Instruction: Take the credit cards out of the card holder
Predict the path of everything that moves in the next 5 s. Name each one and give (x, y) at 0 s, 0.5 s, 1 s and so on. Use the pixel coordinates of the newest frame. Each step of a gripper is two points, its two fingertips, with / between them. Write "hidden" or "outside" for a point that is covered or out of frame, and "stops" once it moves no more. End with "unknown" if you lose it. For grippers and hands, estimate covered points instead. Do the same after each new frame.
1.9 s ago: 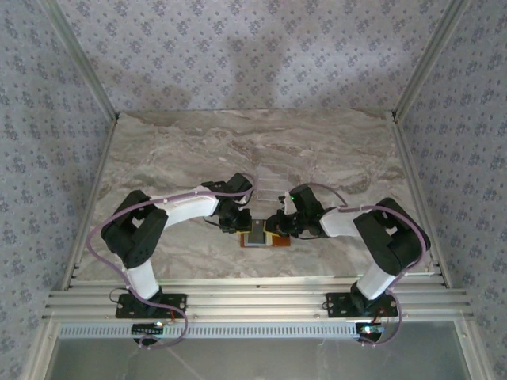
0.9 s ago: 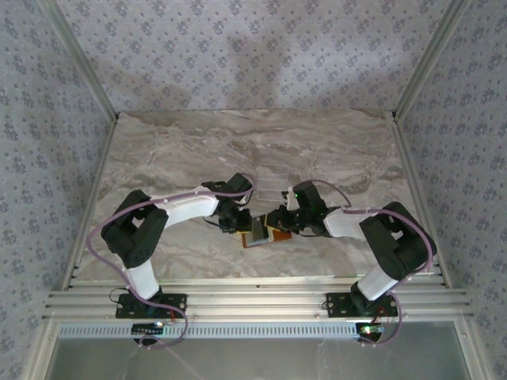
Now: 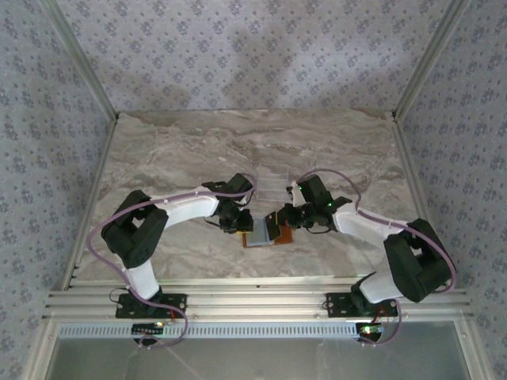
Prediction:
black credit card: (273, 226) (279, 209) (276, 194) (274, 182) (275, 188) (274, 194) (273, 193) (273, 193) (273, 193) hidden hidden
robot's left gripper: (243, 232)/(249, 231) (241, 232)/(248, 231) (238, 230)/(246, 229) (231, 230)/(239, 229) (228, 232)/(236, 231) (228, 232)/(236, 230) (227, 232)/(236, 230) (231, 226)/(239, 225) (231, 223)/(239, 221) (221, 222)/(228, 220) (216, 215)/(223, 212)
robot's right gripper: (277, 221)/(277, 221) (282, 204)/(282, 204) (277, 184)/(277, 184) (275, 177)/(275, 177) (274, 184)/(274, 184) (273, 192)/(273, 192) (271, 185)/(271, 179) (270, 177)/(273, 168) (257, 193)/(264, 190) (251, 219)/(261, 217) (251, 227)/(263, 224)

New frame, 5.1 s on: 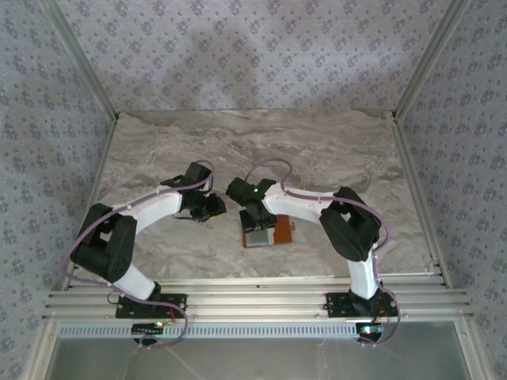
brown leather card holder: (268, 230) (265, 230) (265, 230) (257, 232) (253, 234) (252, 234) (249, 233) (252, 230) (257, 230) stops
black credit card: hidden hidden (255, 231) (248, 232) (243, 232) (243, 232) (239, 232) (242, 229) (248, 228) stops
robot's left gripper: (216, 215)/(223, 212) (218, 216)/(225, 213) (220, 219)/(227, 216) (231, 220)/(237, 217) (237, 226)/(242, 224) (236, 226)/(241, 224) (232, 227)/(237, 225) (230, 225)/(235, 223) (234, 227)/(239, 225) (239, 225)/(244, 224) (237, 229)/(241, 228)
robot's right gripper: (251, 228)/(264, 225) (247, 229)/(261, 226) (252, 228)/(255, 227) (248, 226)/(249, 225) (256, 225)/(264, 224) (272, 220)/(282, 218) (240, 218)/(250, 219) (258, 226)/(266, 227) (264, 223)/(272, 224) (252, 222)/(258, 223) (252, 224)/(257, 225)

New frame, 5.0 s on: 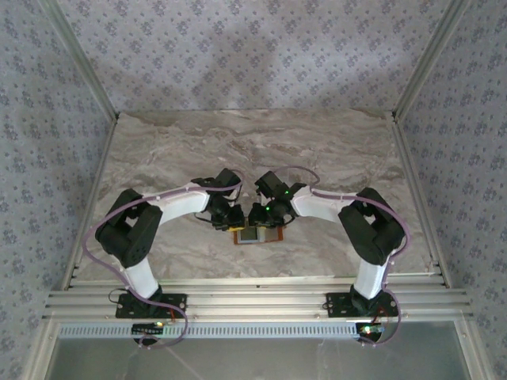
robot's right gripper: (252, 224)/(257, 225) (254, 224)/(258, 225) (253, 225)/(257, 226) (253, 224)/(255, 225) (250, 221)/(252, 222) (251, 222)/(251, 222) (255, 223)/(255, 223) (258, 223)/(258, 223) (254, 224)/(256, 224) (254, 226)/(255, 226) (262, 223)/(263, 223)

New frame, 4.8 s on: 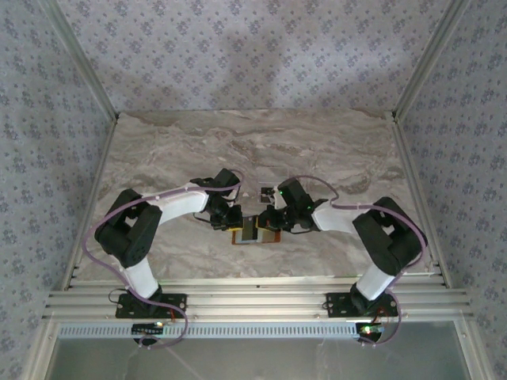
black credit card: (250, 228) (261, 218) (273, 208) (277, 201) (276, 196) (275, 191) stops
robot's left gripper: (236, 229)/(240, 228) (236, 228)/(241, 227) (235, 224)/(241, 223) (227, 218)/(233, 217) (226, 218)/(231, 216) (223, 215)/(229, 214) (223, 217)/(229, 215) (223, 217)/(229, 216) (228, 221)/(233, 220) (232, 227)/(236, 226) (231, 230)/(235, 229)
robot's right gripper: (257, 225)/(257, 225) (273, 220)/(273, 220) (276, 206)/(276, 206) (279, 192)/(279, 192) (275, 180)/(275, 180) (276, 186)/(276, 186) (275, 189)/(275, 187) (274, 186)/(274, 182) (270, 183)/(272, 178) (268, 182)/(271, 181) (256, 197)/(259, 196)

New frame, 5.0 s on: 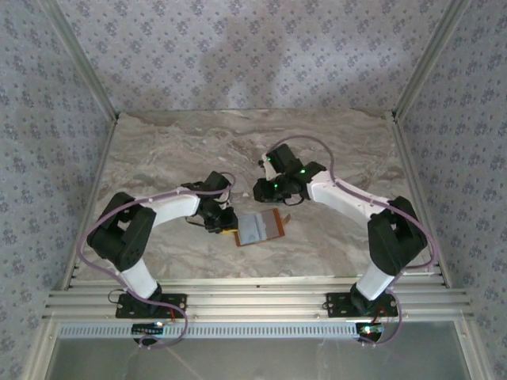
brown leather card holder: (259, 227) (259, 227) (259, 227) (259, 227) (260, 227) (272, 226) (272, 226) (269, 226) (261, 226) (253, 226) (253, 226)
white patterned credit card: hidden hidden hidden hidden (250, 229) (261, 225) (261, 225) (258, 225) (251, 226) (243, 227) (243, 227)
robot's left gripper: (231, 230)/(235, 229) (218, 222)/(222, 220) (217, 222)/(221, 221) (218, 223)/(223, 221) (221, 223)/(225, 222) (222, 222)/(226, 221) (224, 221)/(228, 220) (230, 220)/(234, 219) (239, 219)/(243, 218) (237, 221)/(241, 220) (233, 222)/(237, 221)
robot's right gripper: (256, 196)/(259, 196) (237, 222)/(242, 221) (236, 228)/(241, 227) (239, 226)/(245, 225) (248, 224)/(258, 222) (259, 222)/(273, 218) (272, 220)/(286, 215) (283, 225)/(298, 223) (277, 225)/(287, 225) (268, 217)/(276, 215) (266, 216)/(275, 214)

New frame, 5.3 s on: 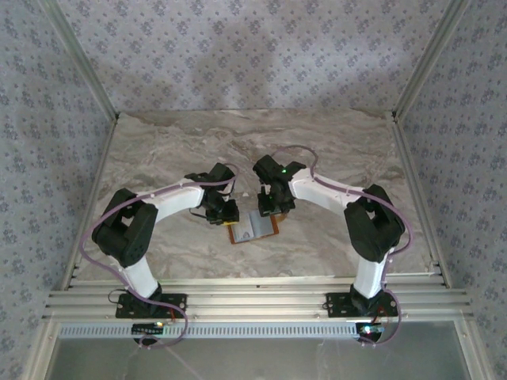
white patterned credit card: (243, 227) (244, 227) (246, 225) (249, 224) (250, 224) stops
robot's right gripper: (266, 214)/(274, 212) (248, 216)/(254, 216) (245, 220)/(250, 221) (249, 223)/(255, 223) (252, 222)/(258, 222) (254, 221)/(262, 222) (256, 218)/(264, 219) (259, 215)/(267, 217) (256, 218)/(263, 219) stops

